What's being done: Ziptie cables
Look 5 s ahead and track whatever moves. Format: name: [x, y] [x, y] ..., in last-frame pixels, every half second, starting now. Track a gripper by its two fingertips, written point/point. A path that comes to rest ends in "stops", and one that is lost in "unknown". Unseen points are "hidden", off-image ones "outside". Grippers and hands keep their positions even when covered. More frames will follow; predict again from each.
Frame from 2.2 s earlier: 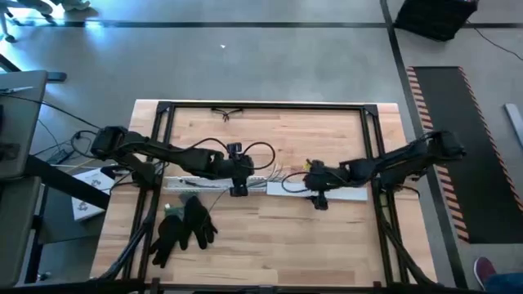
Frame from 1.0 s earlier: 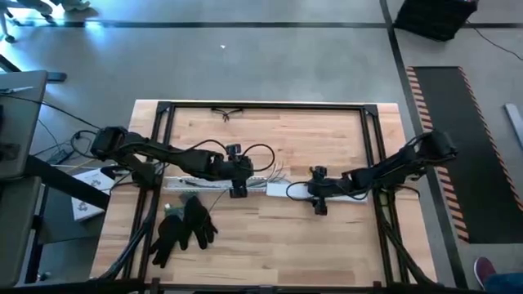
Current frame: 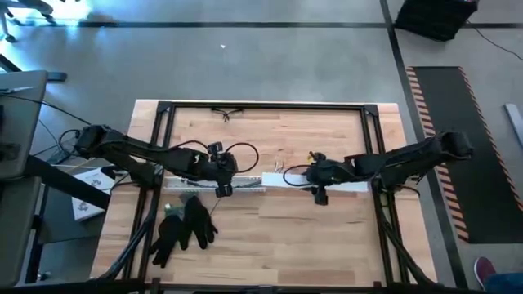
white plastic duct cover: [315, 183] [318, 182] [320, 182] [323, 180] stops
left gripper: [231, 176]/[231, 189] [245, 177]/[246, 190] [256, 177]/[258, 190] [264, 177]/[265, 187] [270, 178]/[270, 186] stops
right gripper: [302, 175]/[301, 189] [304, 176]/[303, 189] [306, 176]/[305, 188] [309, 175]/[307, 186] [311, 174]/[309, 185] stops

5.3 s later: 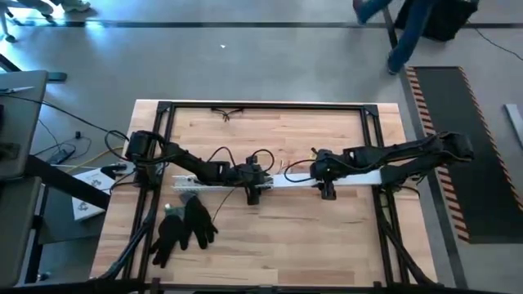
white plastic duct cover: [327, 178] [323, 189] [321, 194] [321, 194] [321, 194] [320, 194] [320, 194] [320, 194] [320, 196] [317, 186] [320, 182]
left gripper: [271, 180]/[271, 187] [271, 180]/[271, 187] [271, 180]/[271, 187] [271, 180]/[271, 188] [271, 176]/[271, 186] [271, 167]/[273, 180] [267, 170]/[269, 183] [265, 171]/[266, 187] [259, 155]/[261, 174] [256, 161]/[257, 179] [260, 167]/[261, 184]
right gripper: [312, 174]/[312, 186] [313, 173]/[312, 185] [312, 177]/[312, 190] [310, 183]/[312, 199] [308, 187]/[310, 204] [306, 188]/[307, 203] [306, 188]/[307, 203] [306, 188]/[307, 203] [305, 190]/[306, 205] [302, 181]/[303, 196] [306, 176]/[306, 190]

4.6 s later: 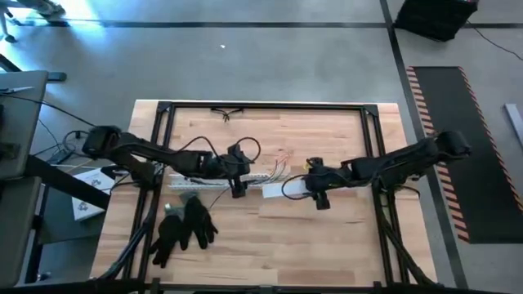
white plastic duct cover: [316, 185] [321, 181] [325, 178] [326, 176] [327, 175] [328, 175] [326, 180] [326, 184] [323, 186] [321, 192] [322, 215]
left gripper: [255, 162]/[257, 180] [261, 169]/[262, 185] [267, 175]/[268, 188] [270, 177]/[271, 186] [273, 173]/[274, 184] [274, 171]/[275, 183] [272, 176]/[273, 186] [272, 179]/[273, 188] [270, 180]/[270, 190] [268, 180]/[268, 191] [266, 177]/[266, 192]
right gripper: [302, 180]/[302, 194] [307, 175]/[306, 189] [311, 170]/[310, 185] [312, 168]/[312, 182] [313, 166]/[313, 182] [315, 166]/[314, 182] [313, 171]/[312, 187] [312, 176]/[311, 190] [310, 178]/[309, 192] [307, 181]/[307, 195] [303, 192]/[305, 203]

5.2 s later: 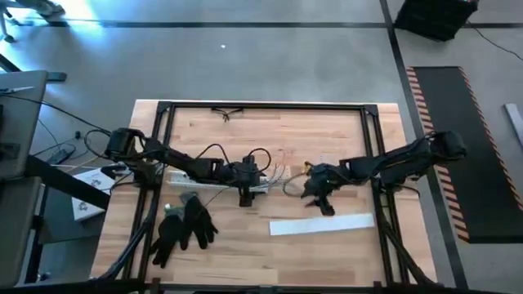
white plastic duct cover: [322, 224] [322, 224] [320, 229] [320, 227] [321, 218] [327, 203] [327, 202] [325, 199] [322, 195] [319, 193] [318, 194]
left gripper: [266, 176]/[266, 193] [266, 182]/[266, 198] [263, 189]/[264, 205] [261, 194]/[262, 211] [261, 194]/[262, 211] [265, 177]/[265, 194] [265, 175]/[264, 192] [266, 179]/[266, 194] stops
right gripper: [301, 196]/[305, 207] [300, 214]/[304, 234] [296, 220]/[298, 238] [296, 219]/[296, 234] [295, 210]/[295, 226] [302, 194]/[302, 211] [302, 193]/[302, 208] [301, 188]/[299, 204] [298, 183]/[296, 198] stops

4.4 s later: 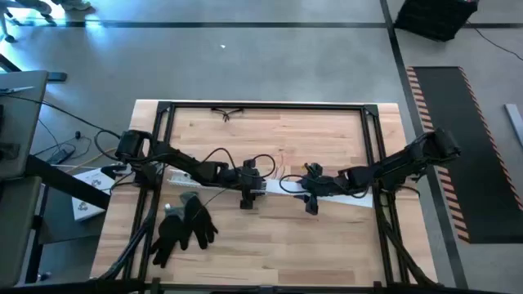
right gripper: [296, 182]/[293, 197] [295, 183]/[293, 198] [294, 184]/[292, 199] [293, 184]/[291, 199] [293, 184]/[290, 198] [293, 184]/[290, 198] [293, 184]/[290, 198] [292, 183]/[290, 198] [294, 182]/[292, 198] [317, 184]/[315, 199] [338, 187]/[337, 203]

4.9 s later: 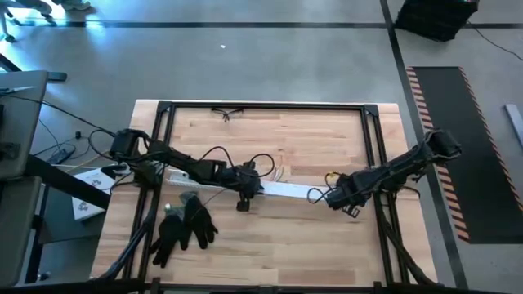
right gripper: [337, 187]/[337, 203] [340, 188]/[339, 204] [342, 189]/[341, 204] [345, 189]/[344, 204] [347, 190]/[346, 204] [347, 190]/[346, 204] [347, 191]/[346, 204] [351, 192]/[351, 203] [356, 194]/[355, 202] [356, 194]/[355, 202] [352, 192]/[352, 200]

